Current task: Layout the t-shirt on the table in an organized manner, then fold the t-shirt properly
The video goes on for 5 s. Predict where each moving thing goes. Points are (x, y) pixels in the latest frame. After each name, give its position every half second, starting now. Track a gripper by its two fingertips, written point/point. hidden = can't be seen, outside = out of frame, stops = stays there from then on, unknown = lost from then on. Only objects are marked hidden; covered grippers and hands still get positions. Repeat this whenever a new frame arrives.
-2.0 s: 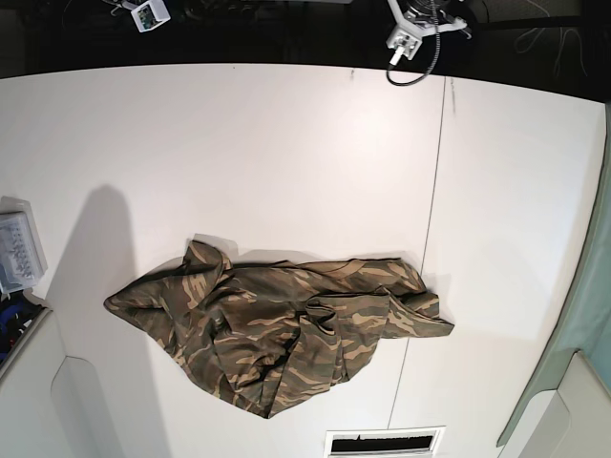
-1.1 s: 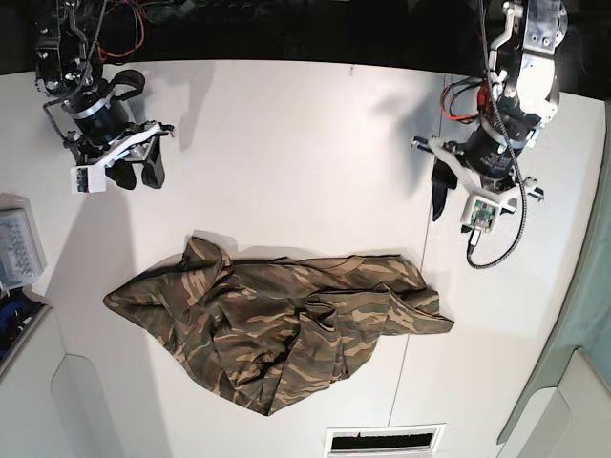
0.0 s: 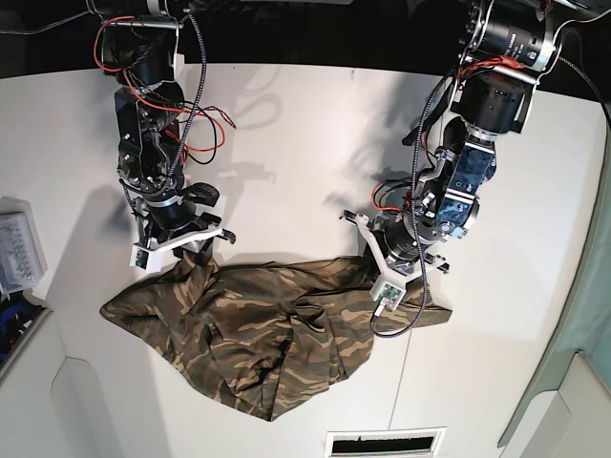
camouflage t-shirt: (272, 323) (264, 283) (256, 243) (257, 238) stops
robot's left gripper: (362, 272)/(356, 268) (339, 266)/(337, 263) (298, 146)/(297, 143) (309, 183)/(294, 153) (321, 217)/(301, 189) (329, 183)/(310, 159) (335, 182)/(316, 159) (335, 182)/(316, 159) (336, 181)/(317, 158) (375, 204)/(355, 184) (362, 212)/(341, 192)
robot's right gripper: (210, 261)/(193, 254) (212, 244)/(210, 244) (160, 192)/(159, 192) (149, 171)/(120, 161) (228, 168)/(199, 160) (256, 178)/(250, 176) (186, 200)/(174, 201) (208, 161)/(187, 156) (306, 177)/(284, 176) (263, 193)/(263, 193) (146, 152)/(125, 149)

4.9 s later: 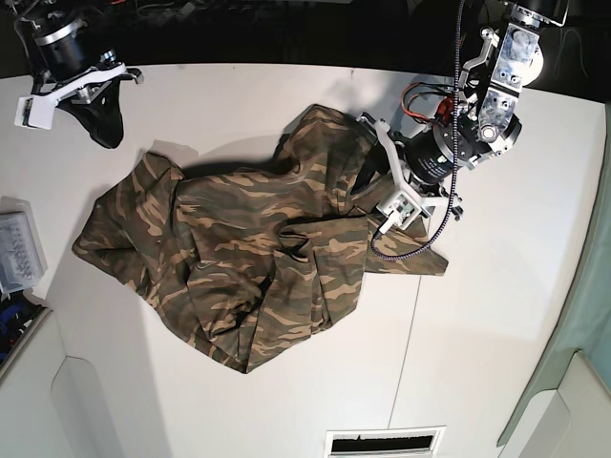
camouflage t-shirt: (257, 236) (256, 234) (256, 232) (256, 231) (257, 235) (229, 211) (226, 197) (253, 202) (266, 203) (275, 205) (278, 206)
robot's left gripper: (366, 211)/(344, 191) (378, 268)/(348, 245) (324, 283)/(297, 261) (292, 274)/(266, 251) (304, 269)/(302, 268) (343, 329)/(340, 327) (427, 341)/(425, 339) (491, 334)/(484, 329) (469, 307)/(451, 296) (402, 248)/(385, 235) (430, 224)/(412, 213)
robot's right gripper: (126, 150)/(126, 150) (262, 188)/(239, 181) (262, 204)/(235, 197) (263, 200)/(237, 193) (259, 198)/(257, 197) (186, 165)/(185, 165) (68, 175)/(67, 174) (69, 196)/(51, 192) (73, 194)/(56, 186) (156, 184)/(140, 177) (167, 184)/(166, 184)

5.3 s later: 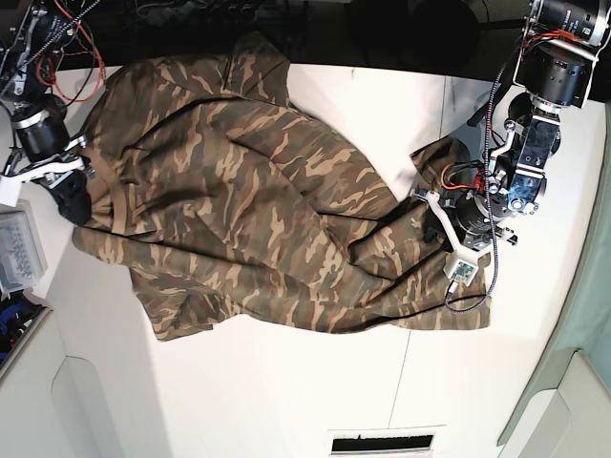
camouflage t-shirt: (266, 204) (261, 202) (261, 201) (270, 199) (274, 198) (277, 198) (267, 190) (245, 175) (248, 186) (247, 235) (244, 254)
robot's left gripper: (432, 222)/(415, 212) (430, 218)/(413, 207) (432, 218)/(416, 206) (460, 250)/(442, 238) (501, 187)/(484, 181) (462, 147)/(447, 142) (451, 170)/(449, 169) (468, 181)/(467, 180) (535, 287)/(533, 285) (485, 279)/(468, 275) (486, 232)/(469, 228)
robot's right gripper: (85, 229)/(84, 229) (76, 206)/(50, 197) (74, 153)/(55, 138) (80, 141)/(63, 126) (74, 121)/(56, 109) (141, 124)/(121, 116) (111, 151)/(110, 151) (39, 149)/(37, 149) outside (54, 284)/(27, 274) (80, 198)/(56, 187)

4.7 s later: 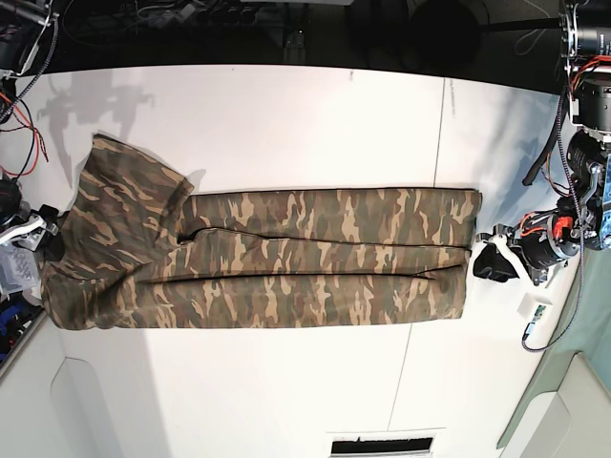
camouflage t-shirt: (246, 255) (243, 253) (243, 243) (252, 208) (260, 172) (264, 157) (264, 157) (281, 164) (280, 230) (287, 224) (286, 224)
robot's left gripper: (485, 276)/(468, 271) (468, 225)/(450, 221) (454, 198)/(452, 197) (489, 134)/(487, 132) (557, 190)/(533, 179) (517, 187)/(490, 180) (490, 186)/(468, 177) (495, 232)/(493, 231) (527, 328)/(507, 323) (508, 258)/(483, 250) (536, 224)/(511, 218)
robot's right gripper: (57, 260)/(31, 249) (97, 197)/(74, 185) (100, 183)/(100, 183) (72, 122)/(72, 121) (70, 126)/(70, 126) (68, 138)/(68, 138) (70, 137)/(70, 137) (38, 173)/(37, 173) (49, 362)/(28, 358) (64, 268)/(37, 256) (54, 167)/(29, 156)

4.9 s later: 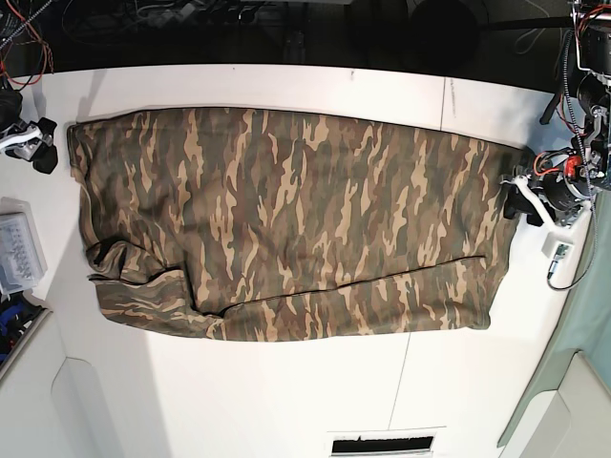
camouflage t-shirt: (287, 224) (280, 225) (272, 225) (266, 231) (264, 240) (264, 240) (263, 239) (250, 218) stops
robot's left gripper: (521, 224)/(496, 217) (539, 191)/(515, 184) (521, 161)/(519, 160) (541, 254)/(538, 253) (512, 228)/(494, 220) (507, 204)/(489, 196) (500, 197)/(482, 189) (501, 196)/(483, 188) (527, 222)/(503, 217) (509, 211)/(486, 209) (476, 209)/(475, 208)
robot's right gripper: (51, 176)/(26, 164) (94, 155)/(68, 149) (96, 150)/(94, 149) (13, 231)/(12, 230) (86, 219)/(65, 210) (125, 167)/(106, 157) (119, 184)/(118, 184) outside (59, 123)/(41, 120) (139, 126)/(122, 123) (123, 121)/(123, 121)

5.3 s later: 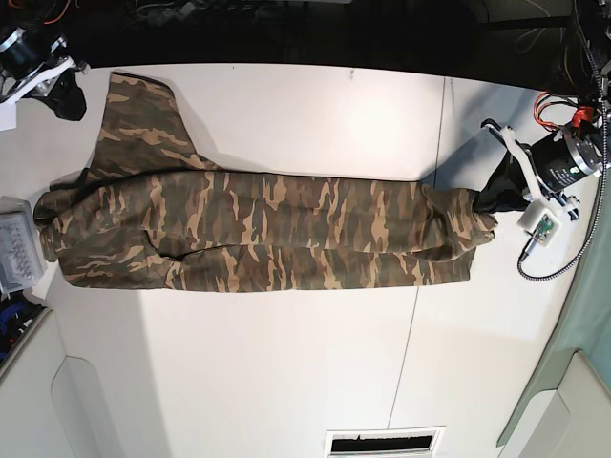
camouflage t-shirt: (247, 218) (247, 218) (248, 208) (245, 202) (236, 213) (235, 216) stops
robot's left gripper: (472, 207)/(470, 205) (472, 211)/(471, 209) (475, 210)/(474, 209) (533, 249)/(531, 248) (450, 275)/(449, 274) (473, 285)/(453, 284) (479, 280)/(459, 280) (460, 269)/(440, 268) (449, 286)/(429, 285) (449, 297)/(428, 295) (458, 295)/(437, 293)
robot's right gripper: (80, 119)/(80, 119) (114, 131)/(96, 125) (154, 112)/(154, 112) (79, 119)/(79, 119) (77, 206)/(76, 206) (90, 189)/(81, 184) (91, 184)/(82, 179) (91, 184)/(82, 179) (92, 177)/(83, 172) (93, 175)/(83, 170) (94, 172)/(84, 167)

